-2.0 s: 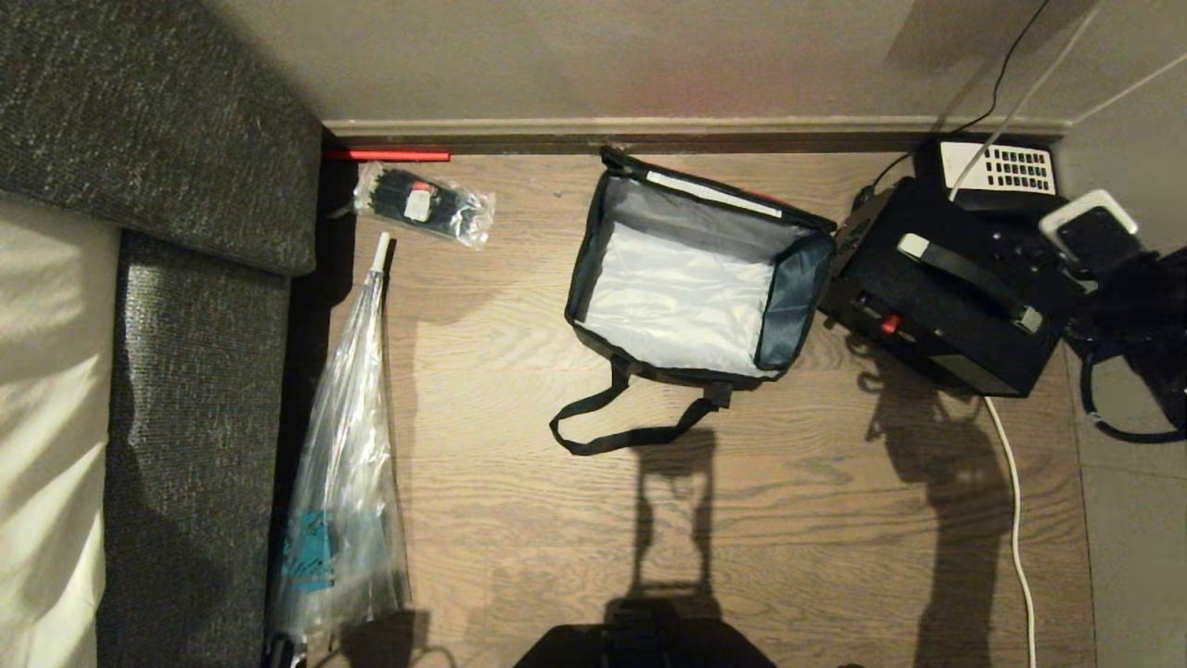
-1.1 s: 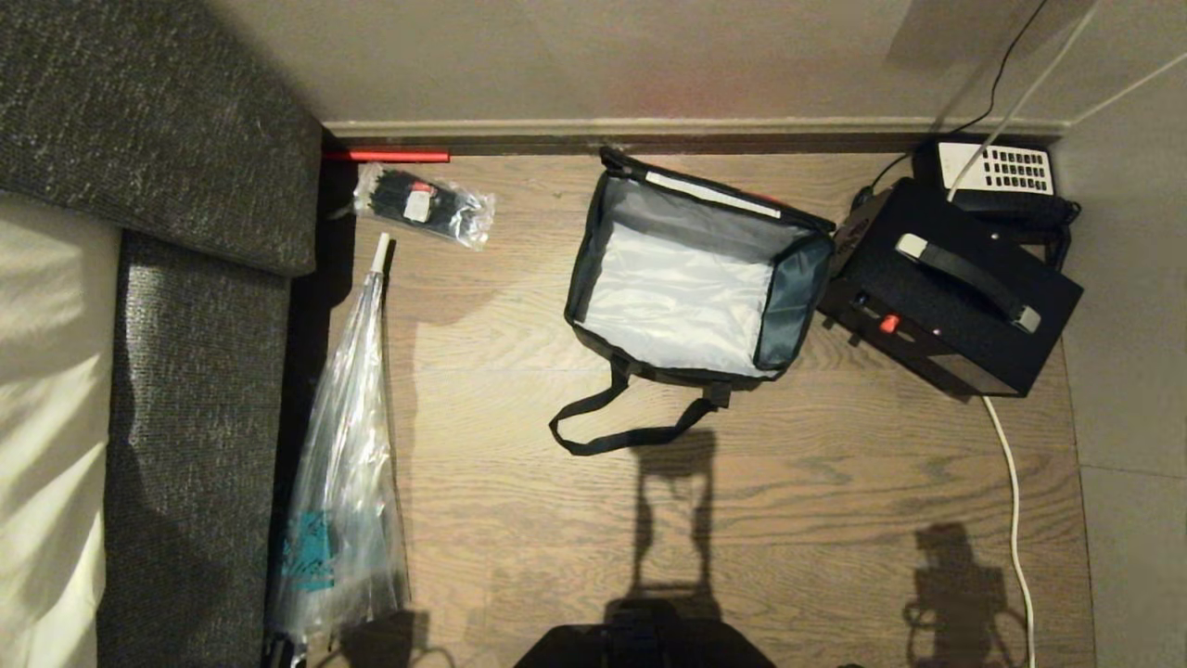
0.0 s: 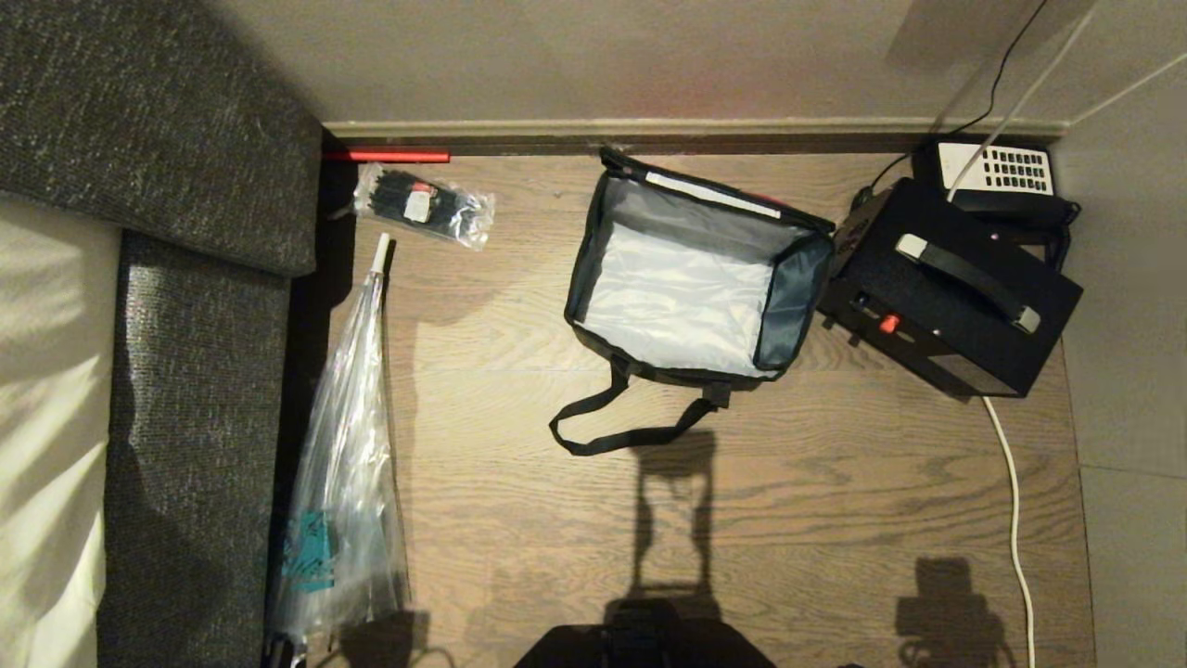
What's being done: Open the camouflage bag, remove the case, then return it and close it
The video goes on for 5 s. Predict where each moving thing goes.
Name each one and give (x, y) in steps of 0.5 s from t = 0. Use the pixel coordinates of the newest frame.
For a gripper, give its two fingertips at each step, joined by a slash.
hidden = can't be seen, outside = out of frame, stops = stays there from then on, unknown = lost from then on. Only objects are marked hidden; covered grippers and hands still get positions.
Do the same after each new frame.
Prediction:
robot's right gripper: outside outside outside outside outside outside outside outside (1129, 430)/(1132, 428) (1016, 331)/(1019, 329) (998, 298)/(1000, 297)

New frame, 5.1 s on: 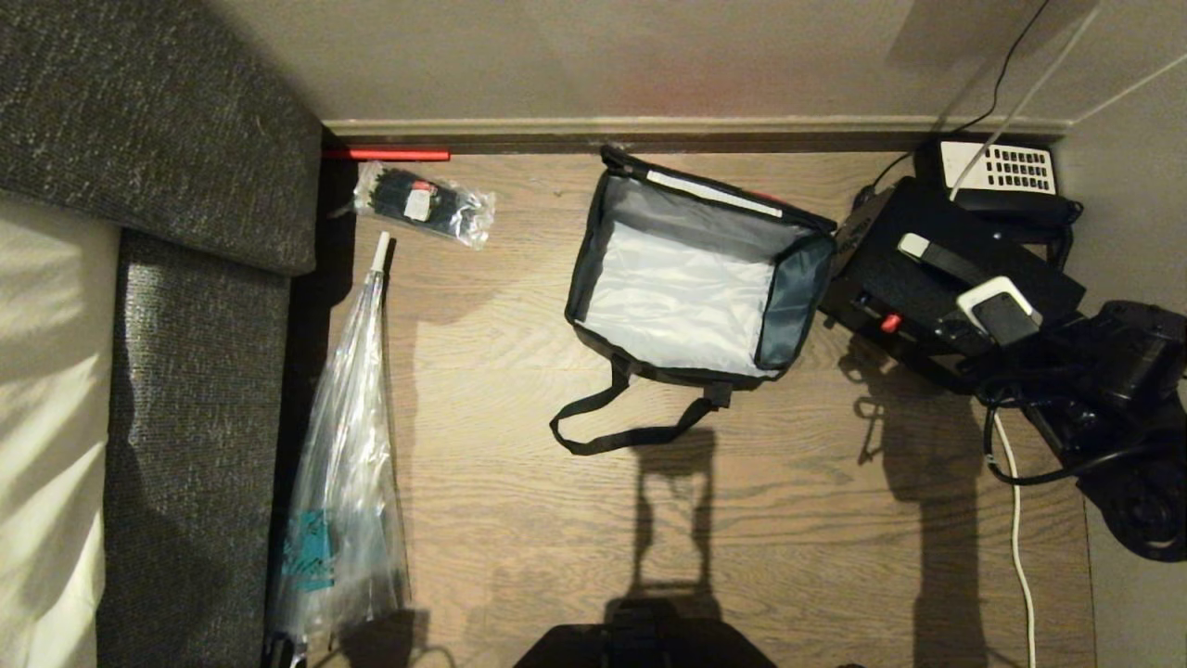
robot's right gripper: (991, 303)/(993, 302) (955, 303)/(1004, 279) (943, 288)/(1019, 251) (950, 272)/(1038, 231) (957, 263)/(1051, 220) (953, 259)/(1043, 217) (941, 270)/(1024, 232) (940, 276)/(1005, 245) (958, 279)/(965, 276) (957, 273)/(964, 271) (983, 235)/(990, 232)

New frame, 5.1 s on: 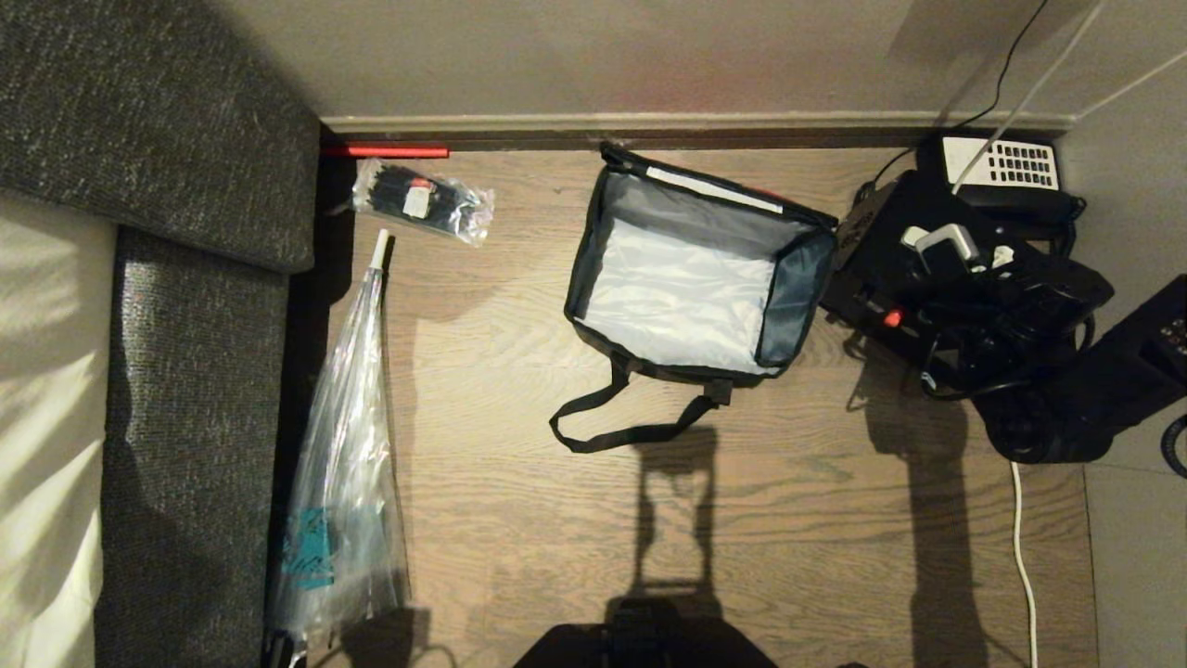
black case with handle: (951, 282) (958, 249) (965, 215) (973, 181) (975, 146) (943, 122) (897, 119) (846, 139) (789, 163) (741, 182) (707, 216)
robot's right gripper: (987, 228)/(995, 225) (1014, 190)/(1023, 186) (1045, 155)/(1054, 151) (1115, 91)/(1127, 85) (1127, 32)/(1142, 26) outside outside outside (917, 9)/outside (830, 46)/(845, 35) (777, 107)/(789, 98)

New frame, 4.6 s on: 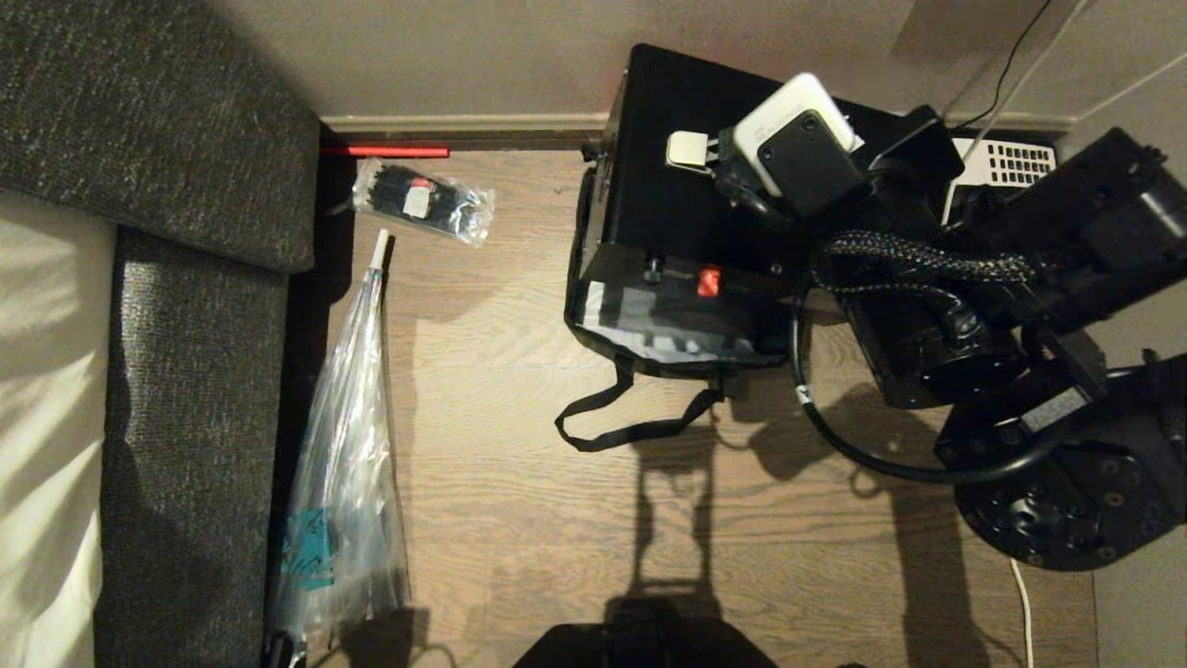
black case with handle: (733, 186) (703, 222) (705, 232) (711, 237) (716, 242) (720, 249) (721, 264) (724, 281) (726, 288) (719, 301) (717, 307)
open fabric bag with strap: (694, 269) (694, 269) (694, 269) (699, 272) (705, 274) (710, 278) (714, 283) (718, 288) (723, 292) (718, 301) (717, 305)
robot's right gripper: (820, 57)/(835, 47) (771, 112)/(783, 104) (765, 133)/(776, 125) (773, 154)/(783, 146) (780, 148)/(790, 140) (778, 158)/(788, 150) (771, 181)/(780, 173) (760, 202)/(768, 195) (754, 209)/(760, 202) (735, 231)/(741, 225) (730, 243)/(736, 237)

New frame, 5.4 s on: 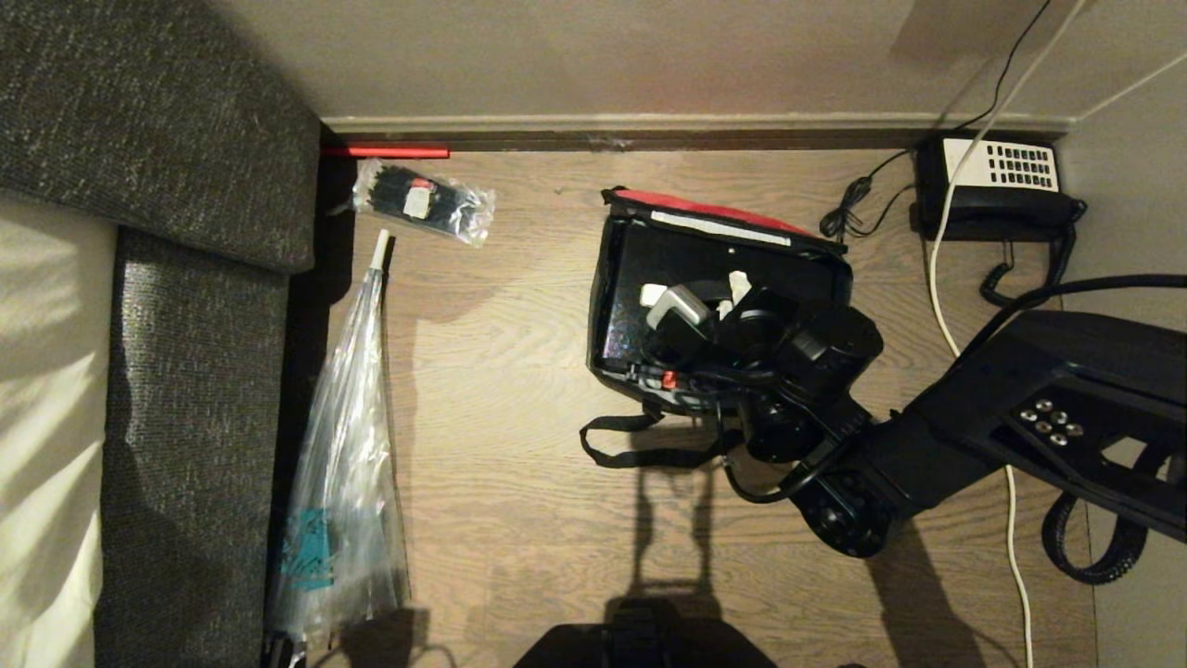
robot's right gripper: (725, 249)/(730, 243) (719, 258)/(724, 253) (723, 266)/(727, 261) (713, 277)/(740, 242) (706, 293)/(748, 239) (717, 307)/(767, 240) (771, 270)/(820, 219) (993, 204)/(997, 202) outside outside (1176, 470)/(1179, 469)

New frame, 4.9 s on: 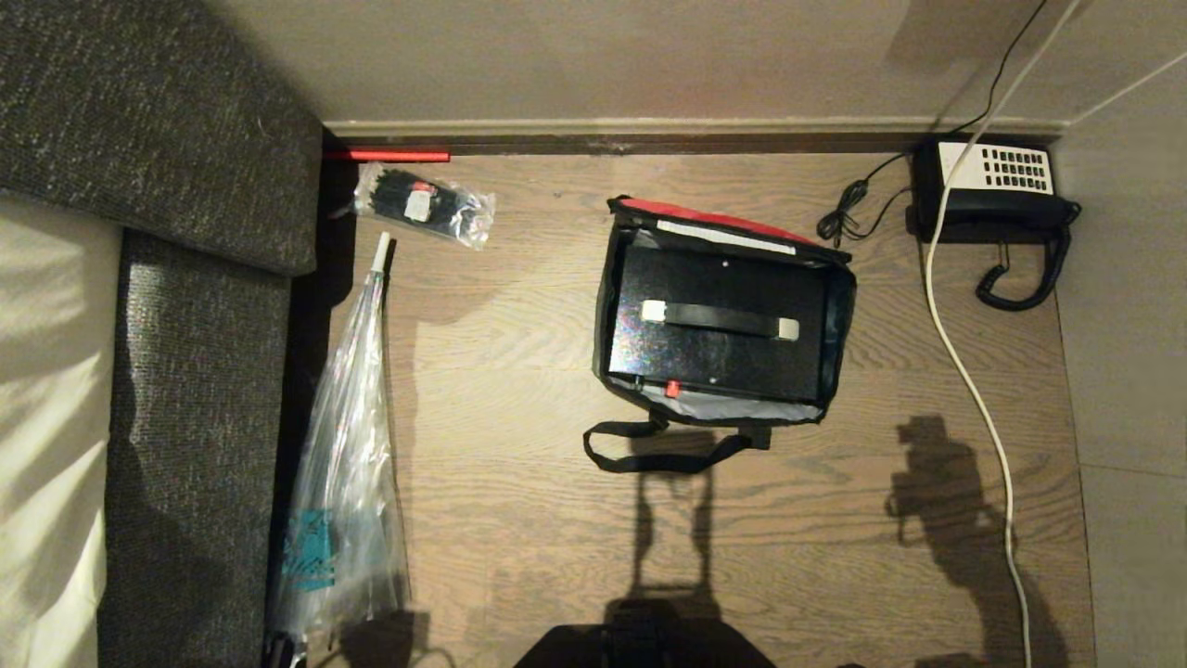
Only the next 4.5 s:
black case with handle: (720, 327) (720, 327) (720, 327) (720, 327) (720, 327) (720, 327) (720, 327) (718, 327) (698, 324) (692, 323)
open fabric bag with strap: (723, 315) (723, 315) (723, 315) (723, 315) (723, 315) (723, 315) (723, 315) (720, 315) (699, 315) (692, 315)
robot's right gripper: outside (989, 433)/(992, 432) (925, 392)/(927, 392) (937, 369)/(939, 370) (880, 289)/(882, 290) (875, 276)/(876, 276) (857, 271)/(859, 272) (826, 257)/(828, 258) (794, 249)/(795, 250) (811, 258)/(812, 258)

